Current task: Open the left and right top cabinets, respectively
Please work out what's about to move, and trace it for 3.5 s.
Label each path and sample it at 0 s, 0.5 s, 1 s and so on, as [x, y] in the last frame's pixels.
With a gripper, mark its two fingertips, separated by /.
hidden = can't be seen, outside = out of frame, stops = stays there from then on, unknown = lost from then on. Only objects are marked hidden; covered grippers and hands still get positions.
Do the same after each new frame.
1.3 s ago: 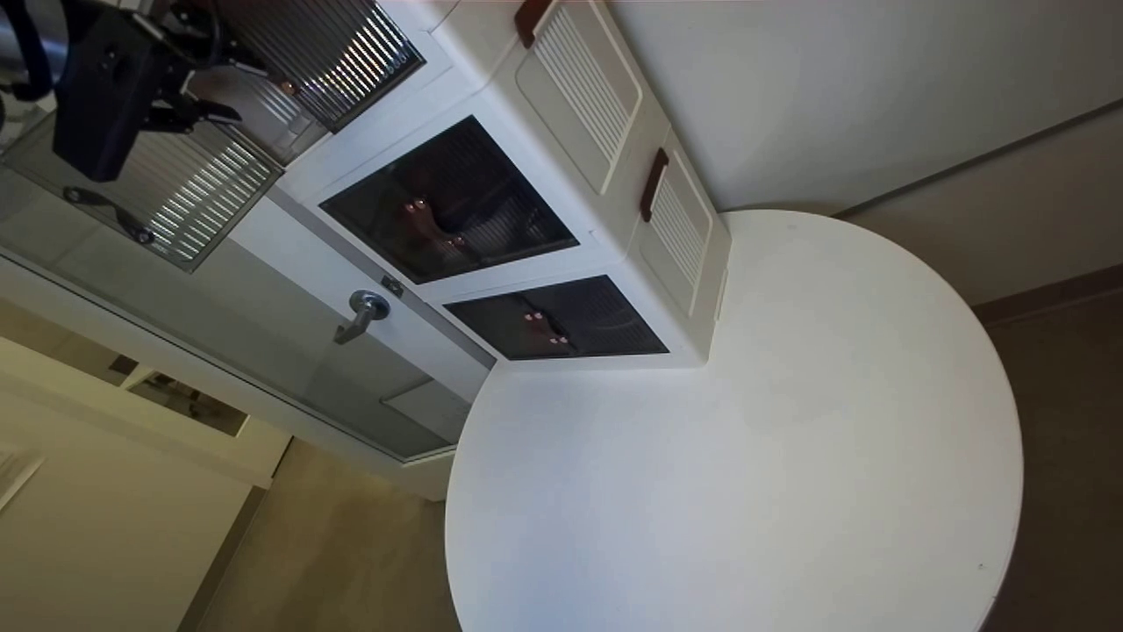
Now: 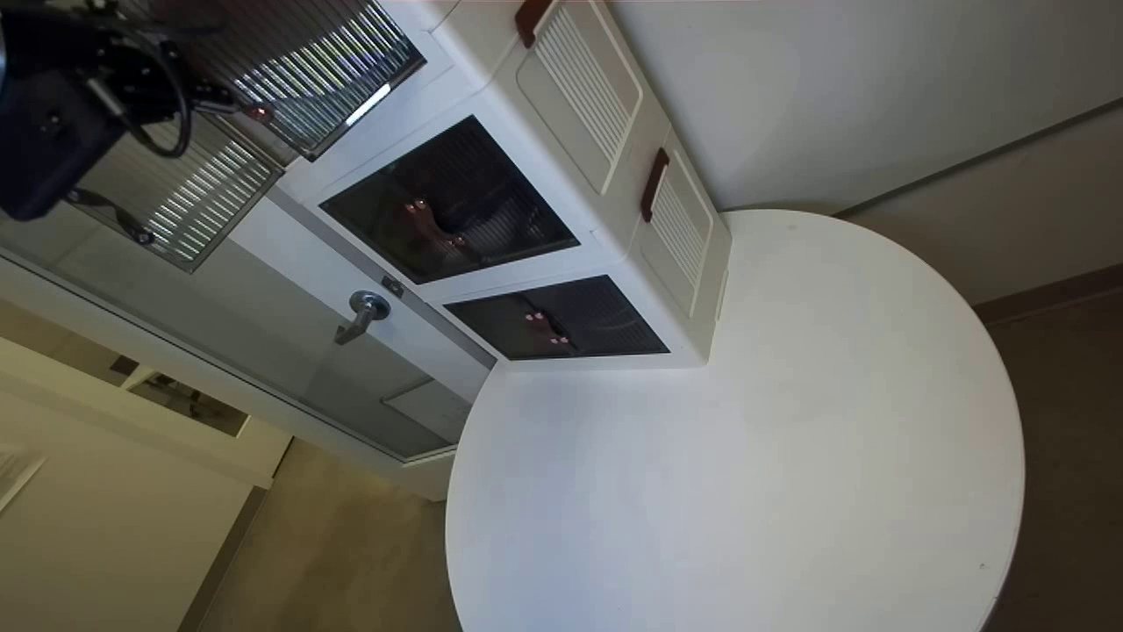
ribbed transparent cabinet door with brown handle: [291, 47] [254, 62] [214, 74] [208, 77] stops
gripper: [234, 106]/[233, 107] [186, 130]/[185, 131] [151, 133]/[150, 133] [22, 95]/[35, 101] outside outside outside outside

